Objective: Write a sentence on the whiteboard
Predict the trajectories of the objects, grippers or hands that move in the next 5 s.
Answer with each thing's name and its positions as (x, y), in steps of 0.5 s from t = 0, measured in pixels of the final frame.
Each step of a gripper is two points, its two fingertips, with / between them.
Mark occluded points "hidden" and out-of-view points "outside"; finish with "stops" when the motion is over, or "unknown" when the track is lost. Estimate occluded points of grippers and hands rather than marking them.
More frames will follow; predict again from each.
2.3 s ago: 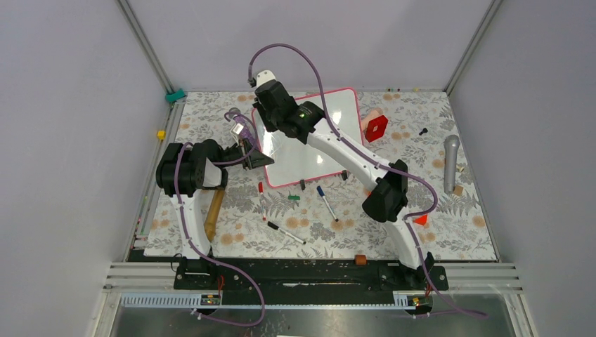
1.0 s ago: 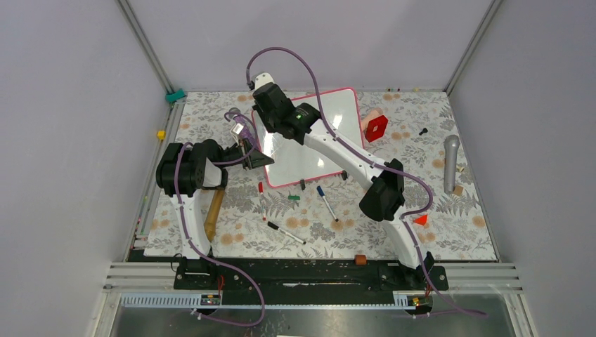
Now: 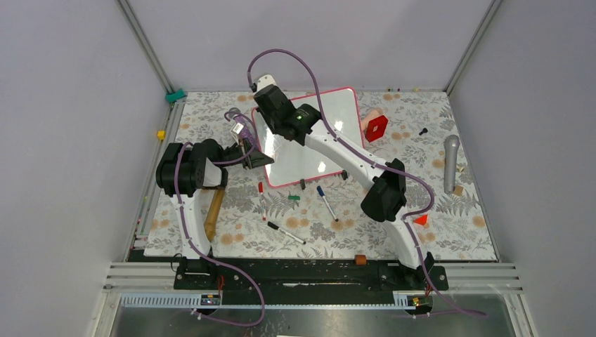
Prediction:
robot's right gripper: (277, 120)/(279, 119) (274, 124)/(276, 123) (272, 127)/(274, 126) (275, 125)/(277, 124) (280, 126)/(282, 125) (280, 130)/(282, 129) (275, 132)/(277, 131) (273, 134)/(275, 133) (277, 131)/(279, 130) (278, 131)/(280, 129) (285, 127)/(287, 126)

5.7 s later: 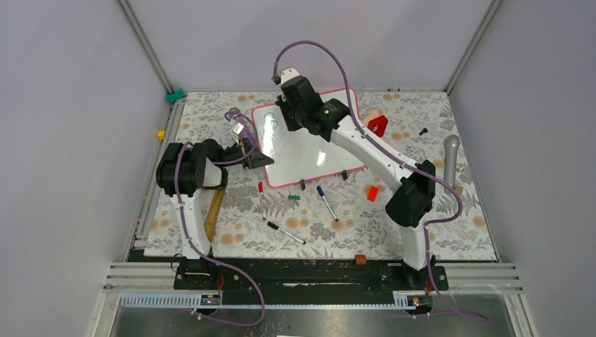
robot's right gripper: (288, 119)/(291, 119) (288, 122)/(291, 121) (290, 124)/(292, 123) (291, 123)/(294, 122) (293, 123)/(295, 122) (293, 118)/(295, 117) (289, 120)/(291, 119) (291, 125)/(293, 124) (293, 125)/(295, 124) (296, 125)/(298, 124) (301, 118)/(304, 117)

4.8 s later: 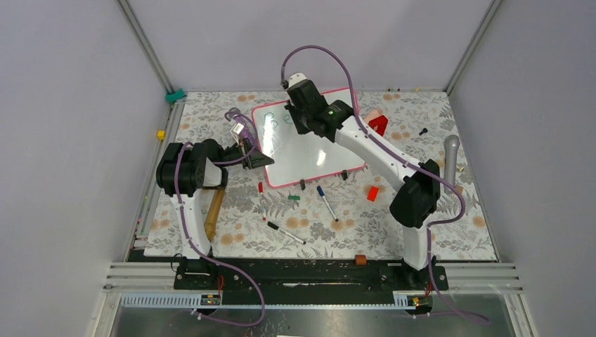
robot's right gripper: (301, 123)/(303, 122) (298, 114)/(300, 113) (297, 117)/(299, 117) (299, 117)/(301, 116) (301, 116)/(303, 115) (299, 115)/(301, 114) (298, 111)/(300, 110) (297, 107)/(299, 106) (298, 113)/(301, 112) (301, 121)/(304, 120) (303, 124)/(305, 123)

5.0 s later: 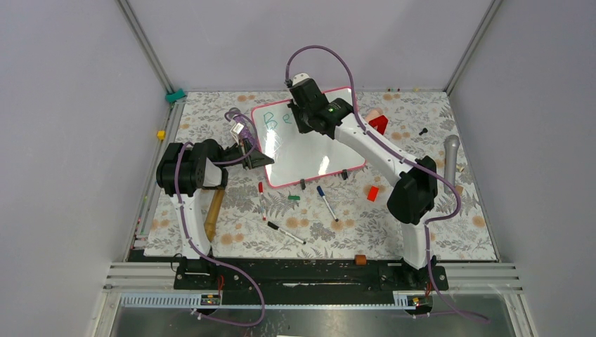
robot's right gripper: (303, 124)/(305, 123) (304, 123)/(306, 122) (305, 120)/(307, 119) (310, 116)/(312, 115) stops

